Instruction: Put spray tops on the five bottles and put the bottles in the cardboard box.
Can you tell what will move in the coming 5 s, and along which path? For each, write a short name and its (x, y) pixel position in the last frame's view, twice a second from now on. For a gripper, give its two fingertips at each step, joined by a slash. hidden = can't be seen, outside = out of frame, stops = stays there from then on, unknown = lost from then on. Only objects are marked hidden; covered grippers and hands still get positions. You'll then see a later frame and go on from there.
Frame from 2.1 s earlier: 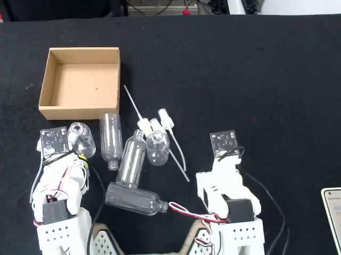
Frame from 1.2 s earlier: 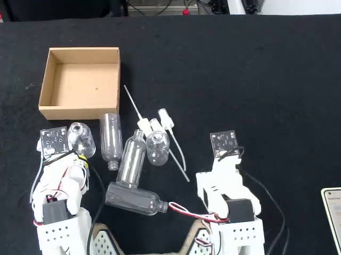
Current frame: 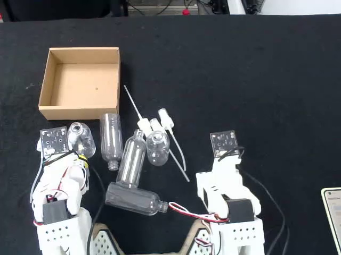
clear plastic bottle: (82, 141) (82, 141) (82, 141) (82, 141) (82, 141) (81, 140) (80, 139) (79, 139) (81, 140) (76, 137) (62, 133)
left gripper: (69, 151)/(79, 154) (69, 151)/(79, 154) (58, 157)/(67, 159) (48, 147)/(64, 148) (54, 145)/(84, 147) (66, 140)/(96, 143) (66, 137)/(91, 139) (65, 136)/(90, 138) (65, 133)/(95, 135) (62, 129)/(90, 129) (50, 126)/(75, 124)
right gripper: (209, 169)/(215, 168) (209, 169)/(215, 168) (209, 169)/(215, 168) (209, 169)/(215, 168) (209, 169)/(215, 168) (209, 169)/(215, 168) (209, 169)/(215, 168) (209, 169)/(215, 168) (209, 169)/(215, 168) (209, 169)/(215, 168) (207, 160)/(216, 159)

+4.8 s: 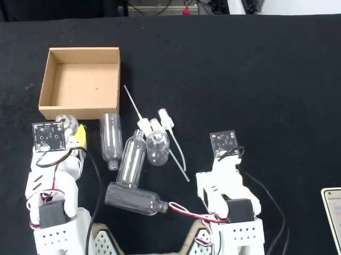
clear plastic bottle: (69, 132) (51, 134) (29, 150) (21, 156) (22, 156) (22, 156) (22, 156) (22, 157) (22, 157) (22, 158) (42, 142)
white spray top with tube: (171, 131) (171, 131) (171, 131) (171, 131) (171, 131) (171, 131) (171, 131) (175, 128) (179, 124) (183, 121) (214, 129)
left gripper: (58, 126)/(82, 124) (38, 126)/(66, 124) (17, 142)/(41, 137) (9, 150)/(32, 144) (10, 150)/(33, 146) (10, 150)/(33, 146) (10, 150)/(33, 146) (10, 151)/(34, 146) (10, 152)/(34, 147) (11, 153)/(35, 149) (29, 135)/(55, 133)
right gripper: (209, 169)/(215, 168) (203, 147)/(217, 146) (207, 127)/(220, 123) (204, 108)/(217, 104) (186, 107)/(200, 102) (165, 116)/(179, 110) (161, 123)/(174, 118) (165, 120)/(177, 115) (170, 115)/(181, 111) (175, 110)/(185, 107) (208, 118)/(219, 117)

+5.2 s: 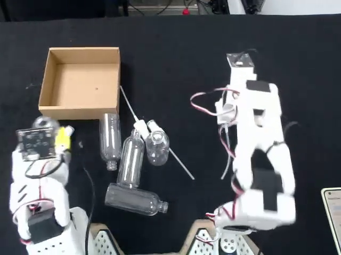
clear plastic bottle: (50, 135) (54, 132) (75, 124) (108, 115) (114, 126) (119, 132) (122, 133) (127, 134) stops
white spray top with tube: (226, 133) (225, 119) (231, 92) (242, 56) (217, 46) (158, 56) (149, 59) (140, 72) (137, 74) (136, 76) (138, 78)
left gripper: (36, 127)/(63, 127) (38, 124)/(68, 123) (58, 117)/(90, 119) (89, 109)/(123, 118) (98, 117)/(131, 130) (106, 121)/(134, 136) (110, 122)/(136, 136) (115, 123)/(142, 138) stops
right gripper: (222, 121)/(232, 121) (222, 106)/(233, 105) (228, 77)/(243, 77) (236, 41)/(256, 43) (208, 32)/(234, 34) (144, 51)/(173, 44) (135, 55)/(161, 47) (126, 70)/(152, 59) (124, 73)/(149, 61) (122, 75)/(146, 63) (125, 76)/(148, 63)

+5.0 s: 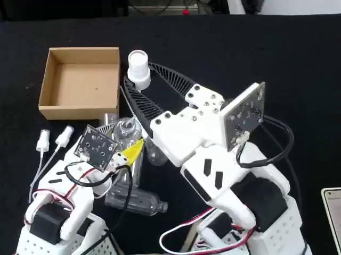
clear plastic bottle: (128, 134) (128, 134) (128, 134) (128, 135) (129, 136) (130, 136) (129, 135) (113, 122) (94, 107) (75, 91) (62, 75)
white spray top with tube: (138, 78) (123, 95) (121, 106) (126, 119) (128, 124) (131, 128) (130, 127) (112, 112) (91, 95) (70, 78) (56, 61)
left gripper: (117, 123)/(144, 138) (117, 123)/(144, 138) (117, 123)/(144, 139) (118, 124)/(144, 140) (119, 125)/(145, 141) (119, 124)/(144, 140) (118, 123)/(144, 139) (101, 112)/(129, 124) (81, 99)/(110, 107) (61, 86)/(92, 89) (49, 71)/(78, 71)
right gripper: (125, 76)/(149, 63) (109, 95)/(129, 79) (108, 106)/(126, 91) (114, 120)/(132, 105) (116, 125)/(133, 110) (120, 128)/(137, 113) (124, 124)/(139, 107) (150, 112)/(165, 100) (182, 100)/(197, 92) (213, 87)/(228, 84) (230, 102)/(245, 101)

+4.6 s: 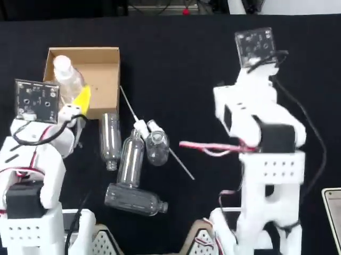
clear plastic bottle: (71, 88) (60, 71) (56, 62) (59, 59) (61, 56) (61, 57) stops
white spray top with tube: (66, 75) (54, 58) (49, 48) (51, 42) (52, 37) (52, 38) (51, 39) (51, 39) stops
left gripper: (56, 83)/(88, 86) (47, 67)/(75, 67) (44, 58)/(70, 56) (47, 54)/(71, 51) (49, 49)/(72, 45) (49, 49)/(71, 45) (48, 49)/(69, 44) (47, 49)/(69, 44) (48, 50)/(71, 46) (48, 52)/(72, 47) (45, 53)/(68, 48)
right gripper: (220, 85)/(234, 83) (233, 106)/(248, 106) (237, 119)/(252, 120) (235, 127)/(249, 129) (233, 135)/(247, 137) stops

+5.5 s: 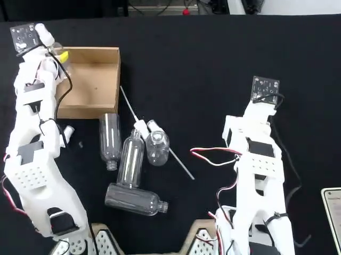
left gripper: (44, 55)/(68, 51) (43, 55)/(71, 52) (43, 55)/(70, 52) (43, 55)/(70, 52) (42, 55)/(70, 53) (38, 57)/(68, 55) (35, 65)/(69, 66) (39, 81)/(77, 83) (50, 102)/(89, 104) (60, 122)/(101, 125) (88, 142)/(128, 154)

